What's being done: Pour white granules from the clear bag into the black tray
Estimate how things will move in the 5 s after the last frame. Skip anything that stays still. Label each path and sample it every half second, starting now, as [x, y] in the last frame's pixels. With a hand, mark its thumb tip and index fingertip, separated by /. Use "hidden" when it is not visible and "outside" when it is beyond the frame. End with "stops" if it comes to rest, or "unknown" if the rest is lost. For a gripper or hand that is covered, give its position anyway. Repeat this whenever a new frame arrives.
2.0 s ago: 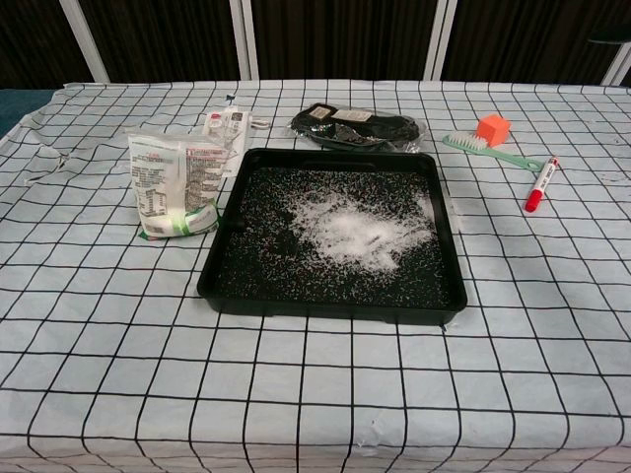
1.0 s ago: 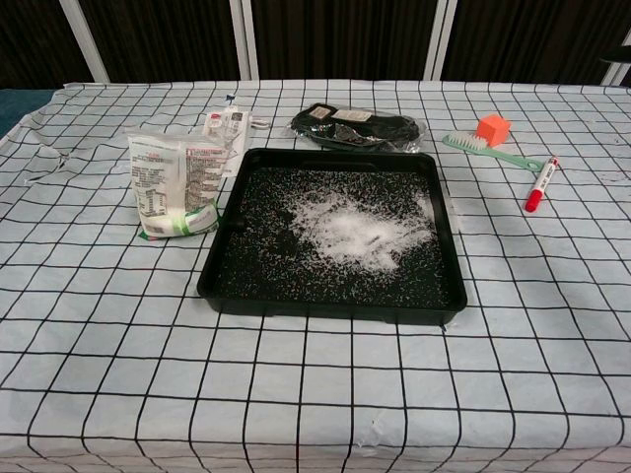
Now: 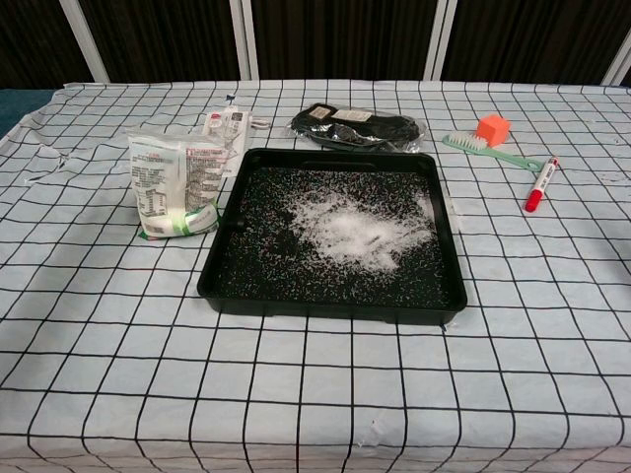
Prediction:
clear bag of white granules: [177, 184] [177, 184] [177, 184] [182, 182] [179, 177] [157, 164] [154, 127] [200, 73] [233, 78] [242, 95] [248, 87]
left robot hand: outside [80, 232]/[85, 146] [161, 230]/[160, 151] [193, 223]/[184, 168] [189, 204]/[179, 170] [164, 183]/[156, 148] [159, 148]/[155, 107] [200, 101]/[203, 56] [228, 101]/[240, 61] [234, 113]/[250, 77] [243, 107]/[254, 69]

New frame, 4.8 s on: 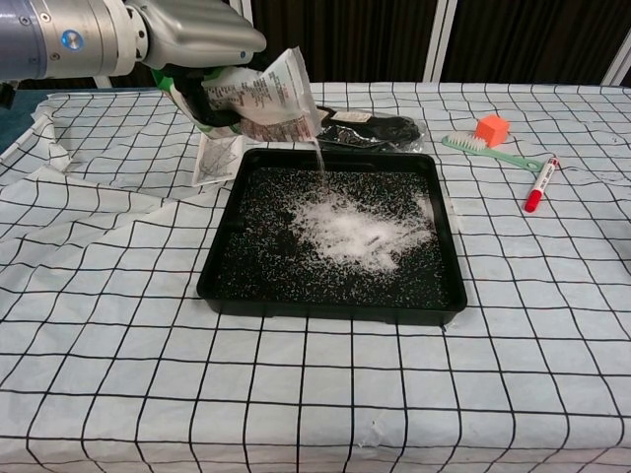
clear bag of white granules: [248, 100] [248, 68] [198, 66] [159, 86] [158, 132] [171, 160] [190, 162] [188, 176] stops
left robot hand: [240, 117]/[258, 83] [247, 92]/[248, 48] [204, 87]/[192, 44] [170, 110]/[153, 67] [167, 152]/[154, 115] [180, 175]/[169, 142] [199, 178]/[188, 145] [199, 200]/[187, 160] [175, 210]/[166, 142] [101, 196]/[98, 113] outside

